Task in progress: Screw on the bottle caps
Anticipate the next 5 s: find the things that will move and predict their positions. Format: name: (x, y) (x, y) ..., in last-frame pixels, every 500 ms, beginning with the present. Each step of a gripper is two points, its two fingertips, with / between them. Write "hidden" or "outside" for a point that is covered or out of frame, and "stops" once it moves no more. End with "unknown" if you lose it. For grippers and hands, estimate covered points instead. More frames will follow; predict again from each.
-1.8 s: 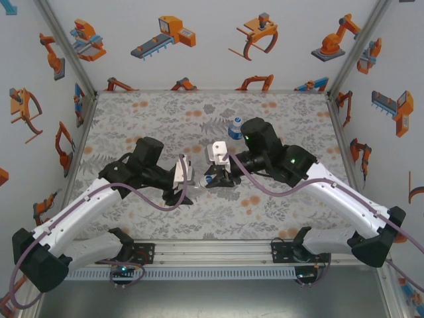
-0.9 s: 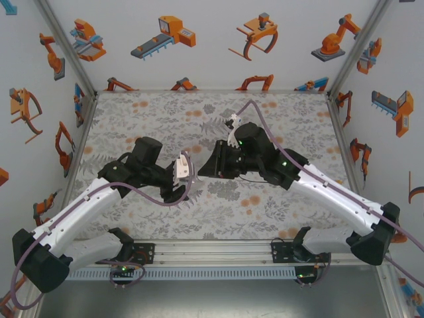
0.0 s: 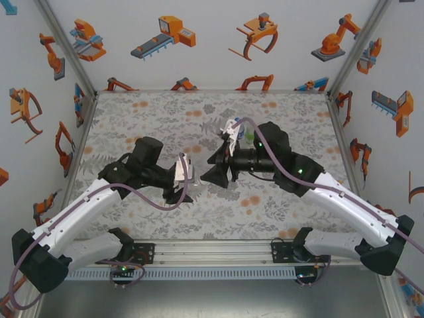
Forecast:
blue and white bottle cap: (204, 180) (207, 180) (206, 181) (206, 181) (206, 181) (205, 178) (204, 175) (204, 173) (200, 174) (196, 179) (196, 179)
robot's left gripper: (199, 181)/(198, 196) (200, 183)/(198, 199) (200, 184)/(198, 200) (200, 185)/(198, 200) (200, 185)/(198, 200) (198, 183)/(196, 198) (194, 178)/(195, 193) (199, 178)/(199, 193) (204, 181)/(197, 199) (204, 186)/(195, 204) (205, 187)/(195, 204)
robot's right gripper: (199, 166)/(204, 153) (204, 185)/(202, 169) (202, 184)/(200, 173) (201, 185)/(199, 172) (201, 184)/(199, 173) (198, 170)/(201, 163) (205, 158)/(211, 162) (206, 148)/(216, 144) (206, 167)/(204, 146) (198, 181)/(190, 163) (196, 184)/(188, 168)

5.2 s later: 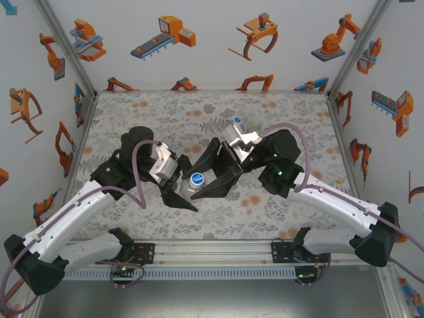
clear plastic bottle: (191, 187) (191, 188) (191, 188) (192, 183) (193, 164) (195, 160) (205, 176) (204, 176) (210, 166) (217, 147) (217, 138)
blue and white bottle cap: (197, 180) (197, 180) (197, 180) (197, 179) hidden hidden hidden (212, 164) (213, 151) hidden hidden
robot's left gripper: (205, 187)/(195, 205) (205, 188)/(195, 205) (205, 189)/(195, 206) (207, 181)/(200, 199) (203, 159)/(209, 173) (205, 154)/(212, 168) (215, 171)/(214, 189) (217, 174)/(214, 191) (205, 156)/(211, 185) (180, 152)/(196, 174) (179, 155)/(196, 174)
robot's right gripper: (196, 186)/(187, 169) (196, 186)/(187, 170) (195, 183)/(188, 170) (192, 172)/(189, 160) (196, 133)/(203, 130) (198, 130)/(211, 127) (209, 149)/(216, 132) (199, 159)/(202, 150) (200, 146)/(205, 138) (209, 123)/(216, 118) (207, 112)/(214, 108)

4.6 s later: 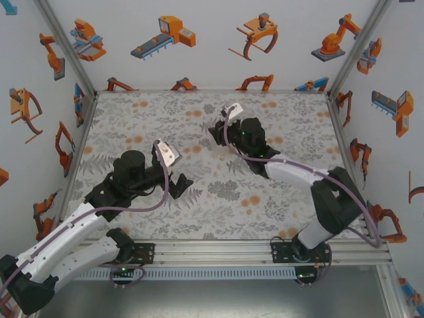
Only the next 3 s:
clear plastic bottle: (219, 143) (217, 137) (215, 133) stops
robot's left gripper: (179, 153)/(195, 174) (179, 156)/(196, 174) (178, 155)/(196, 172) (170, 151)/(190, 166) (148, 149)/(171, 159) (132, 151)/(155, 155) (128, 151)/(150, 152)
robot's right gripper: (210, 121)/(217, 117) (207, 112)/(213, 108) (204, 114)/(216, 108) (216, 95)/(231, 87) (253, 120)/(277, 114) (277, 150)/(301, 149) (285, 155)/(309, 156)

